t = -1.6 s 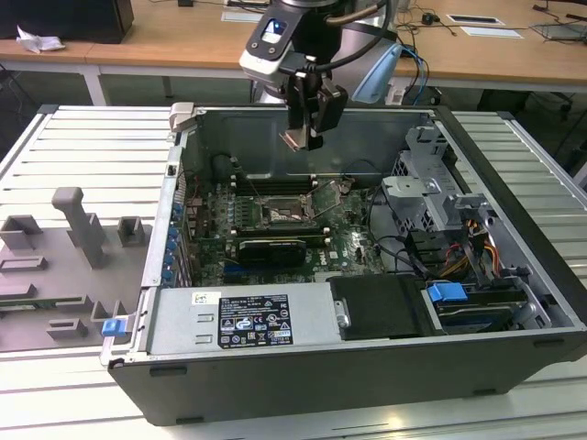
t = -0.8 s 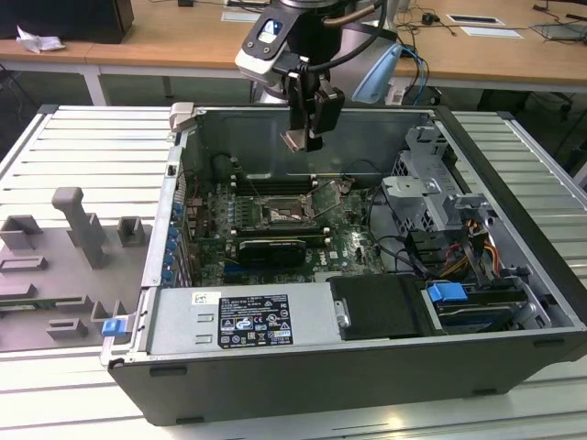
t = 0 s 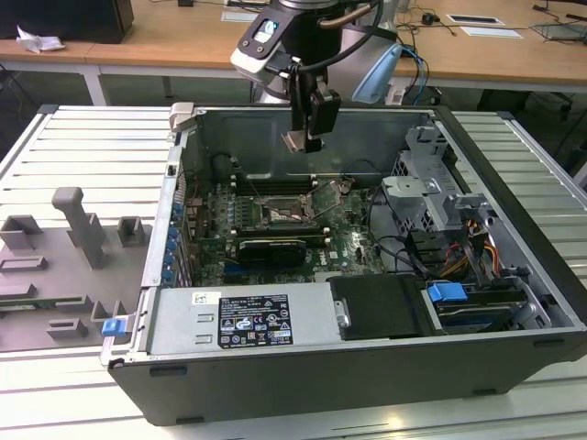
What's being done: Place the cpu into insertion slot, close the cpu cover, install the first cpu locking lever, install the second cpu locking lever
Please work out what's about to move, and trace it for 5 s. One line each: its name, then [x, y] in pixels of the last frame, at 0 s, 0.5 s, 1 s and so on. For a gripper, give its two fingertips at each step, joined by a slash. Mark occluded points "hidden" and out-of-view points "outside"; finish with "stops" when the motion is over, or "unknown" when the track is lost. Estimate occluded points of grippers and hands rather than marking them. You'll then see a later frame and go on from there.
gripper: [311, 156]/[300, 137] [311, 157]/[301, 138] [310, 157]/[302, 138] [310, 158]/[302, 139] [309, 159]/[303, 140] [308, 160]/[302, 141] [308, 162]/[302, 142] [308, 163]/[301, 144] stops

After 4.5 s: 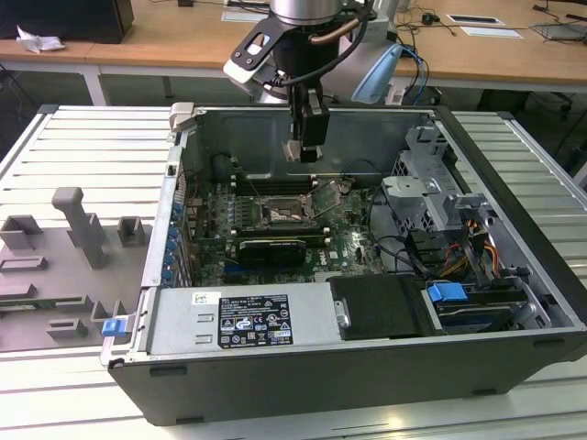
silver CPU chip: [303, 150] [303, 152] [302, 154] [302, 156] [302, 157] [302, 158] [302, 160] [301, 163] [300, 166] [299, 169] [299, 171]
gripper: [308, 166]/[301, 147] [307, 168]/[301, 148] [307, 169]/[301, 150] [307, 171]/[301, 152] [307, 173]/[300, 153] [307, 174]/[300, 155] [306, 175]/[300, 156] [306, 176]/[300, 157] [305, 182]/[299, 162] [304, 185]/[298, 165] [304, 186]/[298, 167]

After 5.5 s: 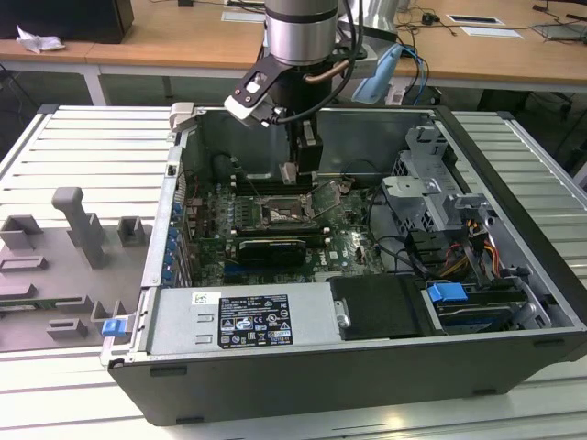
silver CPU chip: [298, 173] [297, 175] [297, 177] [297, 178] [297, 179] [297, 181] [297, 183] [296, 185] stops
gripper: [303, 188]/[297, 169] [303, 190]/[297, 171] [303, 191]/[297, 172] [302, 193]/[297, 173] [302, 194]/[297, 175] [302, 196]/[296, 176] [302, 198]/[296, 178] [300, 200]/[294, 180] stops

